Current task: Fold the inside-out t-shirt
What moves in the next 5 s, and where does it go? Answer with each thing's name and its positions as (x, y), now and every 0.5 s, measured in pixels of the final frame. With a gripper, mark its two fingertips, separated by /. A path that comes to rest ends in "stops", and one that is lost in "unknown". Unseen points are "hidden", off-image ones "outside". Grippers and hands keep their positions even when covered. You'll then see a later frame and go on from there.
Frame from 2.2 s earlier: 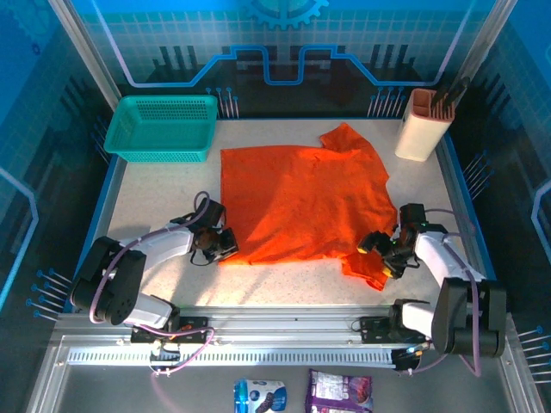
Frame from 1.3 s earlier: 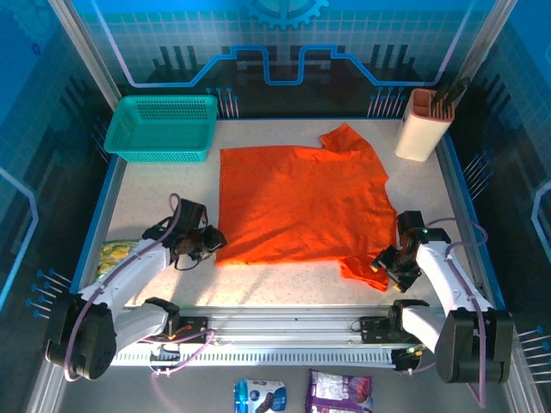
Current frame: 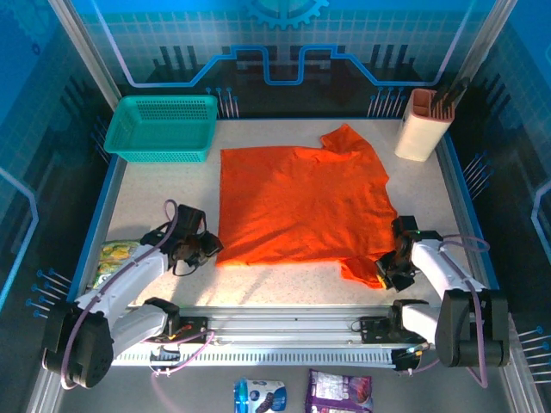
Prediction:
orange t-shirt: (312, 206) (312, 206) (312, 206) (312, 206) (311, 206) (309, 204) (306, 196) (304, 189) stops
robot's left gripper: (213, 253)/(219, 249) (212, 265)/(220, 260) (215, 268)/(222, 263) (215, 271)/(222, 267) (216, 262)/(217, 262) (212, 247)/(212, 247) (209, 219)/(209, 219) (212, 200)/(212, 200) (210, 198)/(211, 198) (206, 192)/(213, 189) (236, 209)/(237, 208)
robot's right gripper: (383, 282)/(384, 283) (382, 281)/(382, 281) (382, 279)/(382, 279) (382, 280)/(382, 280) (380, 274)/(380, 274) (386, 260)/(386, 260) (379, 218)/(379, 218) (374, 198)/(374, 198) (367, 188)/(367, 188) (363, 178)/(374, 186) (342, 208)/(356, 220)

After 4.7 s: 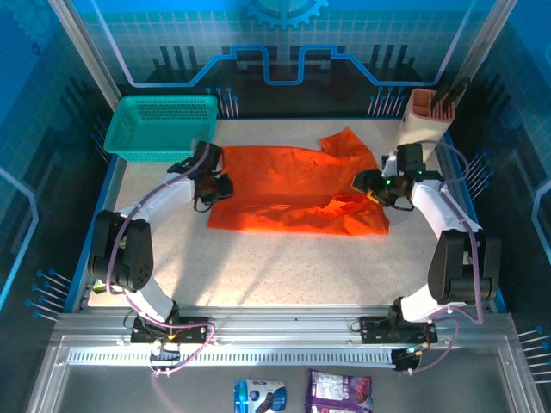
orange t-shirt: (302, 187) (303, 188) (302, 206) (302, 206) (303, 206) (304, 206) (305, 206) (305, 205) (304, 204) (304, 211) (305, 223)
robot's left gripper: (225, 195)/(229, 193) (228, 218)/(230, 217) (216, 242)/(218, 241) (219, 237)/(222, 235) (224, 234)/(228, 232) (225, 242)/(229, 240) (221, 245)/(226, 243) (221, 245)/(225, 243) (227, 226)/(231, 224) (225, 235)/(229, 233) (216, 255)/(220, 253)
robot's right gripper: (354, 186)/(367, 195) (347, 210)/(363, 226) (350, 228)/(368, 242) (312, 214)/(331, 226) (326, 186)/(341, 199) (347, 198)/(360, 213) (335, 197)/(348, 209) (317, 205)/(329, 216) (351, 195)/(363, 208) (370, 227)/(384, 243) (373, 245)/(388, 265)

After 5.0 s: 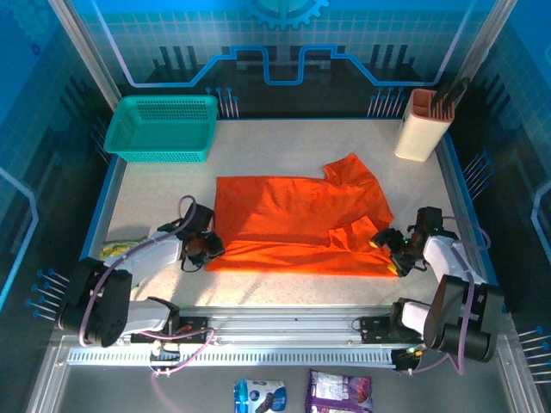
robot's left gripper: (216, 255)/(220, 252) (213, 230)/(217, 228) (216, 180)/(224, 178) (215, 177)/(224, 175) (214, 185)/(223, 183) (214, 185)/(221, 184) (216, 185)/(217, 185) (217, 185)/(217, 185) (225, 185)/(226, 185) (223, 182)/(224, 182) (218, 176)/(218, 175)
robot's right gripper: (373, 244)/(388, 264) (365, 223)/(380, 238) (365, 200)/(380, 211) (367, 195)/(383, 206) (367, 195)/(383, 206) (367, 196)/(383, 207) (365, 187)/(382, 195) (346, 167)/(358, 166) (347, 162)/(356, 160) (352, 159)/(352, 159) (361, 143)/(361, 143)

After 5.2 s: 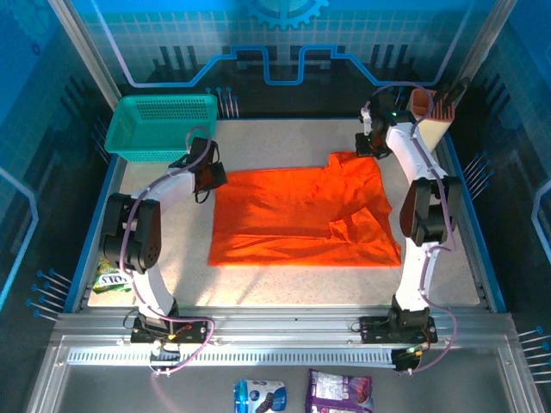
orange t-shirt: (307, 215) (306, 223) (304, 231) (305, 234) (305, 234) (305, 234) (304, 235) (304, 236) stops
robot's left gripper: (216, 180)/(216, 180) (213, 190)/(214, 190) (211, 205)/(211, 205) (202, 222)/(211, 217) (222, 209)/(231, 205) (225, 207)/(234, 203) (210, 209)/(219, 205) (204, 212)/(214, 208) (203, 214)/(213, 209) (213, 219)/(219, 217) (222, 229)/(226, 226)
robot's right gripper: (364, 153)/(364, 153) (378, 178)/(378, 178) (379, 209)/(379, 209) (374, 228)/(386, 231) (342, 214)/(355, 216) (288, 213)/(300, 213) (246, 220)/(258, 219) (232, 226)/(243, 225) (220, 240)/(231, 238) (234, 235)/(245, 235) (273, 223)/(280, 226)

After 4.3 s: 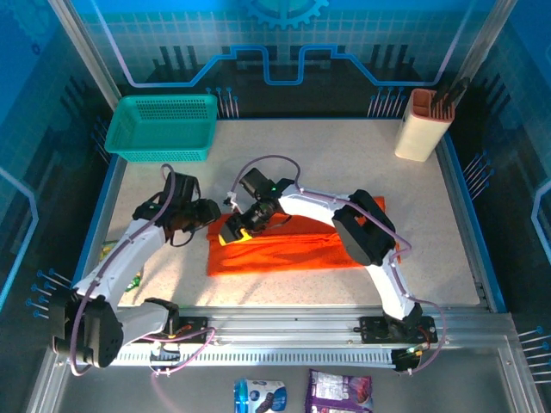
robot's left gripper: (207, 218)/(216, 213) (221, 224)/(225, 222) (218, 246)/(222, 243) (217, 247)/(221, 244) (217, 233)/(221, 230) (245, 223)/(250, 221) (255, 225)/(260, 223) (259, 222)/(264, 220) (285, 220)/(290, 218) (319, 224)/(324, 223) (312, 228)/(317, 227)
robot's right gripper: (223, 244)/(235, 242) (263, 222)/(271, 224) (273, 223)/(281, 225) (298, 238)/(304, 239) (319, 215)/(327, 216) (329, 225)/(340, 225) (333, 257)/(346, 256) (355, 218)/(369, 222) (353, 235)/(366, 242) (352, 241)/(364, 248) (338, 246)/(345, 253)

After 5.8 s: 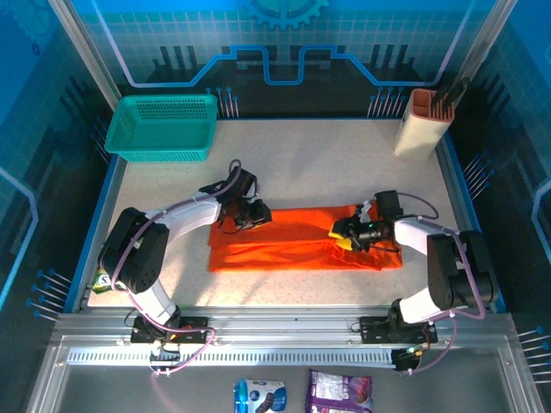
orange t-shirt: (305, 238) (304, 237) (304, 236) (305, 235) (308, 232) (304, 221) (300, 211) (291, 206) (288, 206) (287, 205) (290, 200)
robot's left gripper: (264, 222)/(269, 220) (240, 230)/(244, 229) (237, 232)/(241, 230) (236, 226)/(241, 224) (236, 224)/(240, 222) (237, 223)/(238, 223) (238, 243)/(239, 242) (265, 258)/(268, 258) (273, 253)/(277, 251) (256, 244)/(261, 243) (251, 249)/(263, 244)
robot's right gripper: (330, 233)/(336, 241) (364, 194)/(368, 202) (368, 194)/(373, 202) (364, 217)/(370, 225) (366, 217)/(376, 228) (342, 220)/(358, 231) (331, 183)/(345, 193) (292, 153)/(304, 161) (289, 149)/(300, 158) (281, 168)/(290, 178) (285, 168)/(295, 177)

